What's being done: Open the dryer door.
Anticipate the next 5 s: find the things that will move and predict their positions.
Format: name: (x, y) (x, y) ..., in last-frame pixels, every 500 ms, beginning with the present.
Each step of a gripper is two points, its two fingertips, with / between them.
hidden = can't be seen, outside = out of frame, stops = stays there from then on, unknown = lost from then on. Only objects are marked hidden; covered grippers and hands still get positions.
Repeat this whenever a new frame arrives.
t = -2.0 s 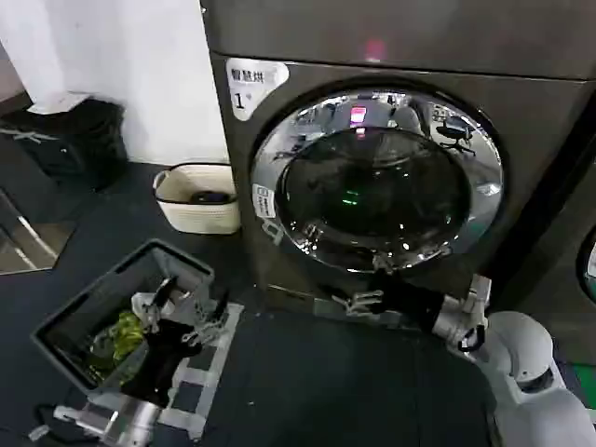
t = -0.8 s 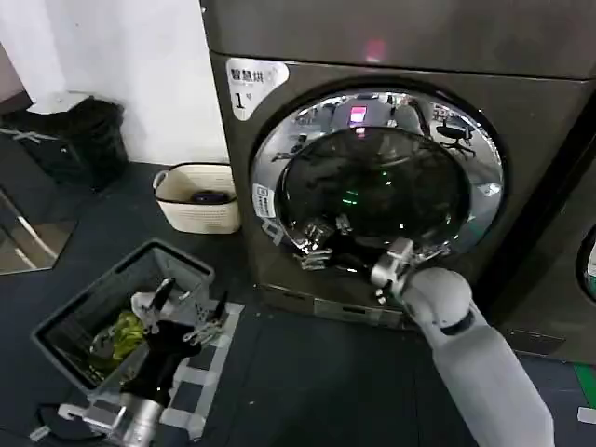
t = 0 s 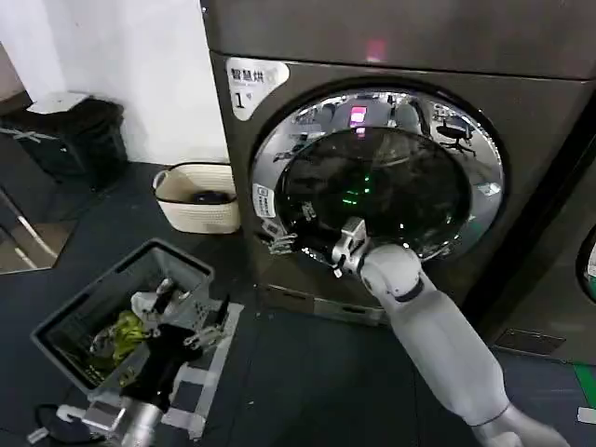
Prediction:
round chrome-rimmed dryer door: (376, 181) (376, 182) (374, 192) (375, 204) (377, 215) (380, 227) (385, 239) (389, 249) (389, 249) (393, 254) (408, 275)
left gripper: (176, 282)/(229, 293) (180, 285)/(231, 297) (175, 284)/(223, 299) (163, 275)/(208, 286) (148, 264)/(191, 270) (152, 251)/(191, 257) (183, 232)/(218, 249) (215, 216)/(247, 240) (250, 223)/(281, 252) (281, 236)/(309, 279) (309, 256)/(339, 300)
right gripper: (254, 233)/(288, 202) (247, 233)/(279, 200) (248, 263)/(277, 227) (258, 297)/(277, 251) (270, 332)/(277, 275) (286, 361)/(283, 297) (309, 381)/(299, 314) (333, 394)/(318, 326) (390, 363)/(381, 302) (451, 318)/(462, 263) outside

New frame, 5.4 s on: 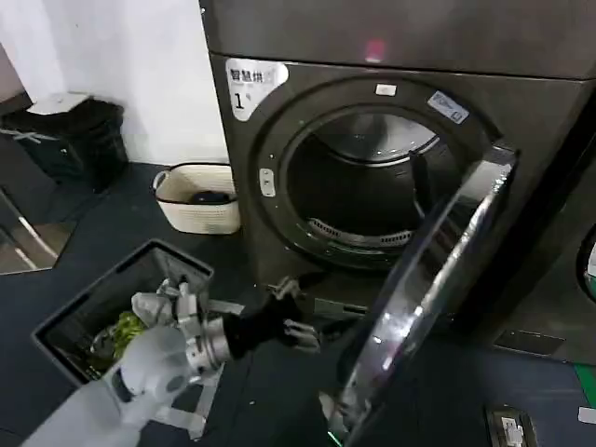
round chrome-rimmed dryer door: (420, 292) (457, 312) (498, 323) (541, 323) (563, 314) (580, 305) (586, 292) (581, 275) (578, 269) stops
left gripper: (331, 273)/(362, 318) (374, 291)/(403, 342) (421, 302)/(453, 359) (478, 313)/(511, 373) (513, 303)/(549, 362) (541, 288)/(582, 345) (537, 268)/(579, 321) (517, 253)/(556, 303) (510, 250)/(548, 298) (523, 242)/(565, 292) (572, 260)/(594, 337)

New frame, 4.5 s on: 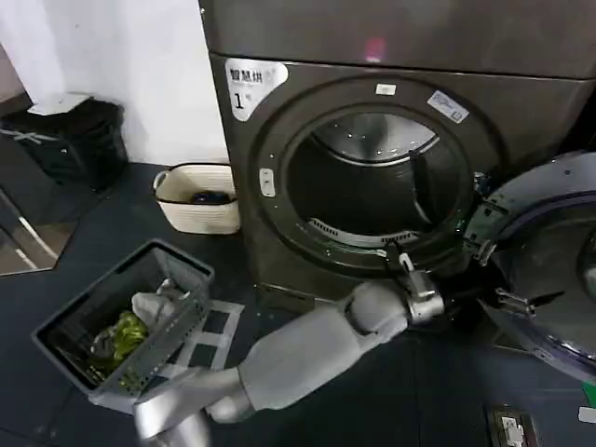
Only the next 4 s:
left gripper: (523, 242)/(565, 292) (572, 260)/(594, 337) (475, 260)/(495, 326) (356, 258)/(371, 311) (245, 263)/(259, 306) (181, 274)/(191, 314) (131, 290)/(140, 332) (104, 297)/(114, 338) (98, 298)/(108, 339)

